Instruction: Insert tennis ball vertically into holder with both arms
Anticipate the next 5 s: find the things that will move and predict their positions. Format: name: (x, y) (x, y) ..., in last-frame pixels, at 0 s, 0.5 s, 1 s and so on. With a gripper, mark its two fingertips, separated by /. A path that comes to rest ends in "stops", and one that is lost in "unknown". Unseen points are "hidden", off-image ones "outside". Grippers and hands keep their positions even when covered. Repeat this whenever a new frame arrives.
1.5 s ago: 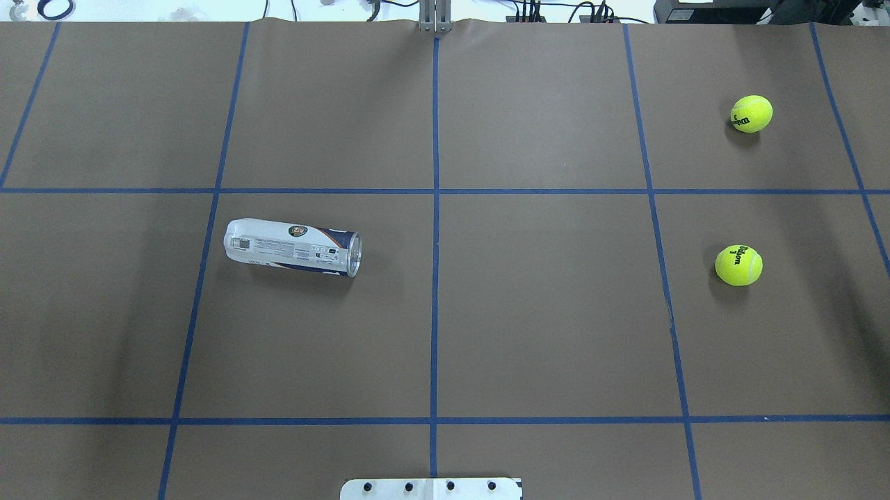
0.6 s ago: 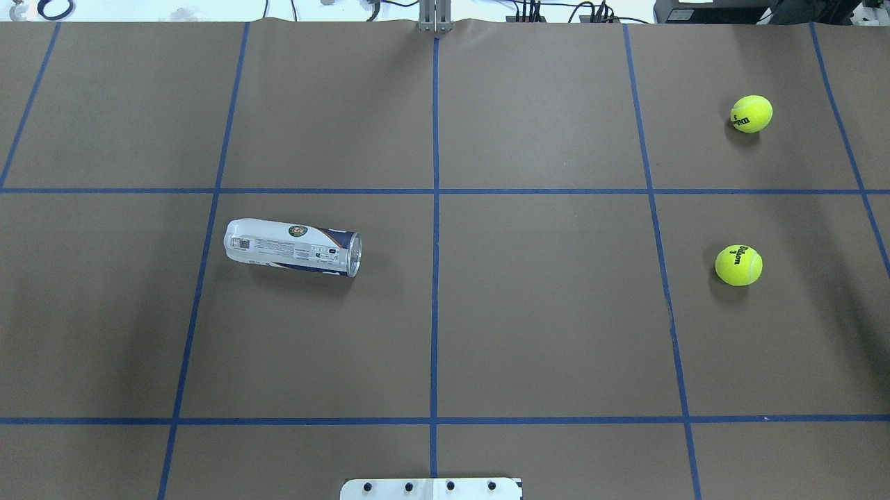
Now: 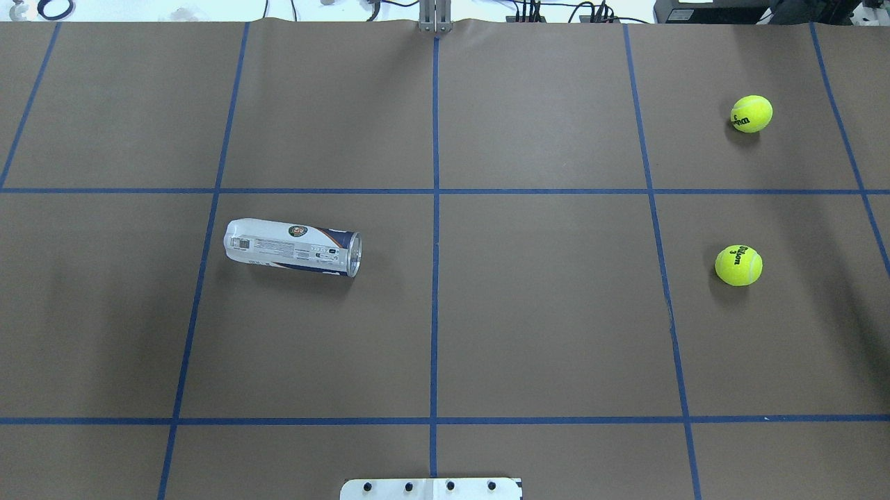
robot's left gripper: outside outside (85, 72)/(108, 112) (217, 60)/(233, 106) (322, 136)/(332, 188) (331, 176)/(328, 228) (340, 206)/(333, 257) (342, 219)/(336, 269) (348, 231)/(342, 279) (352, 234)/(349, 282) (356, 236)/(354, 285)

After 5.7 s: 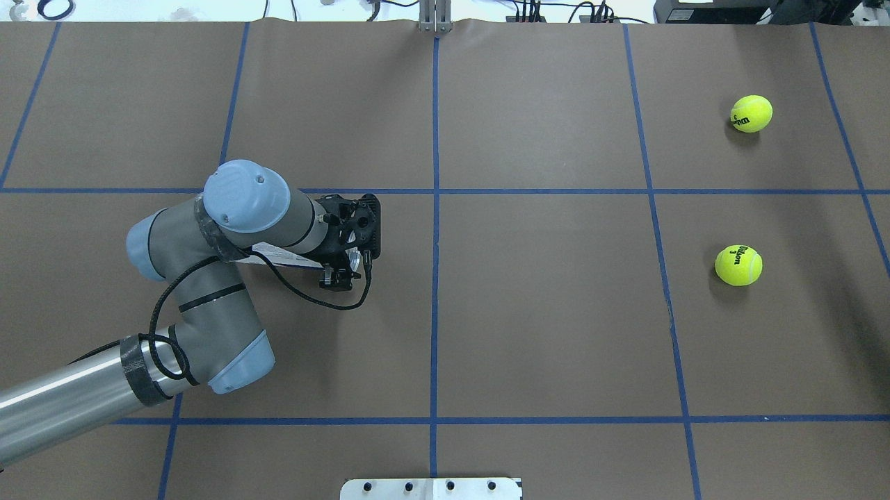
clear tennis ball can: (296, 244) (328, 225) (361, 204) (415, 159) (440, 144) (446, 190) (451, 228) (450, 228) (444, 228) (441, 235) (439, 239)
robot's left gripper: (358, 234)/(357, 276) (378, 218)/(380, 262) (409, 161)/(427, 208) (440, 89)/(472, 128) (436, 74)/(466, 105) (439, 123)/(464, 155) (457, 178)/(480, 214) (454, 177)/(479, 216) (447, 178)/(472, 215) (444, 189)/(470, 227) (432, 185)/(464, 227)

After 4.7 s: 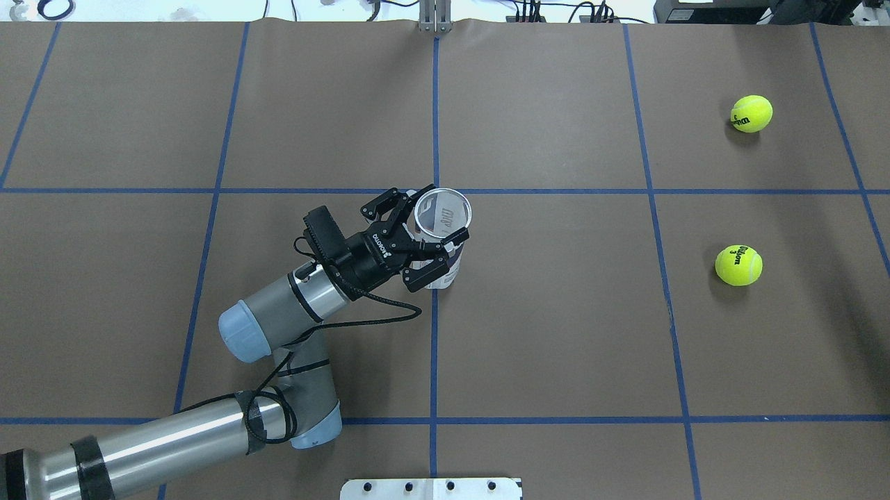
robot's left gripper: (440, 190)/(468, 229) (430, 182)/(464, 224) (433, 170)/(468, 212) (425, 158)/(460, 202) (403, 167)/(434, 217) (374, 181)/(398, 235) (371, 198)/(393, 250) (388, 221)/(409, 273) (413, 222)/(434, 274) (426, 218)/(447, 270) (432, 216)/(454, 267)

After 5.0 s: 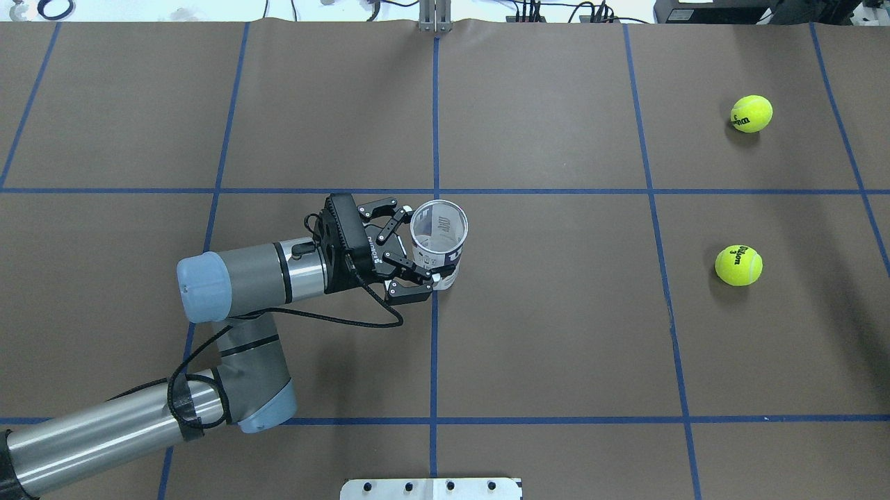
yellow tennis ball: (738, 265) (738, 265) (738, 265) (738, 265) (738, 265) (738, 265) (738, 265) (738, 265) (733, 263) (727, 262) (721, 259)
robot's left gripper: (432, 216)/(454, 267) (440, 216)/(461, 263) (446, 205)/(468, 250) stops
robot's right gripper: outside outside outside outside (832, 170)/(888, 174) (762, 203)/(818, 204) (741, 233)/(796, 232) (726, 247)/(779, 246) (718, 256)/(769, 254) (713, 263)/(757, 261) (700, 256)/(737, 254)

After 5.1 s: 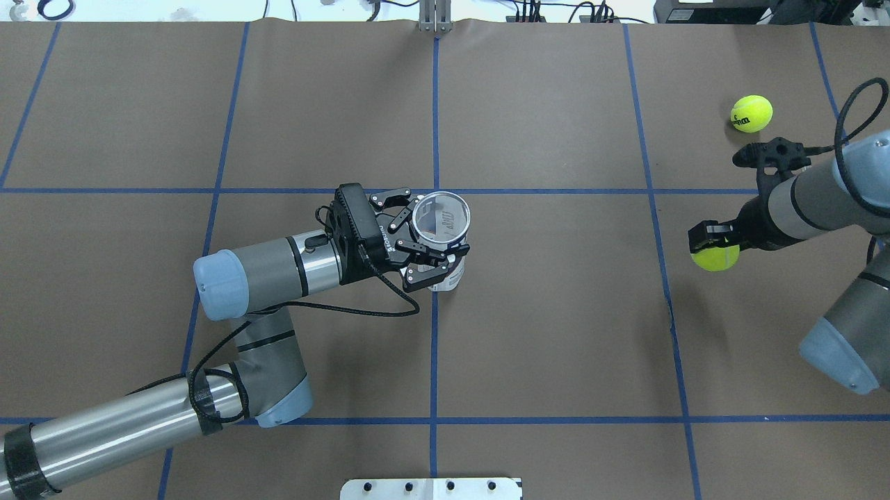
yellow tennis ball: (715, 250) (650, 200) (572, 167) (491, 168) (440, 185) (438, 208) (439, 225) (438, 252) (438, 265) stops
robot's right gripper: (692, 247)/(730, 246) (624, 191)/(666, 197) (548, 156)/(594, 169) (454, 140)/(502, 160) (416, 175)/(465, 191) (417, 199)/(464, 212) (418, 196)/(468, 210) (410, 191)/(476, 208) (426, 185)/(493, 199) (542, 121)/(609, 123) (661, 86)/(720, 79)

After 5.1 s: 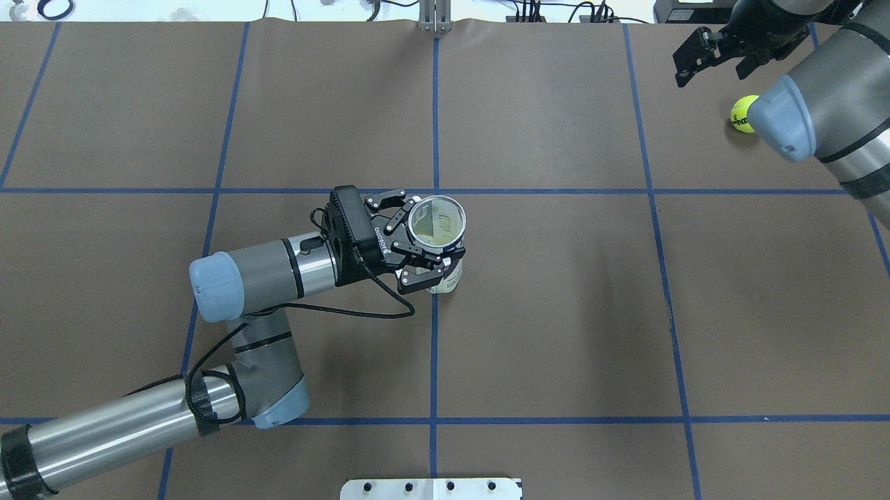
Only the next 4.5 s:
yellow tennis ball: (751, 114) (751, 114) (751, 114) (751, 114) (748, 109) (745, 103) (732, 99) (668, 100) (605, 102) (543, 124)
robot's right gripper: (681, 82)/(737, 74) (725, 88)/(772, 79) (736, 102)/(780, 92) (741, 107)/(785, 97) (732, 116)/(776, 104) (730, 124)/(765, 113) (718, 103)/(751, 96) (663, 74)/(698, 79) (595, 78)/(637, 91) (510, 122)/(558, 137)

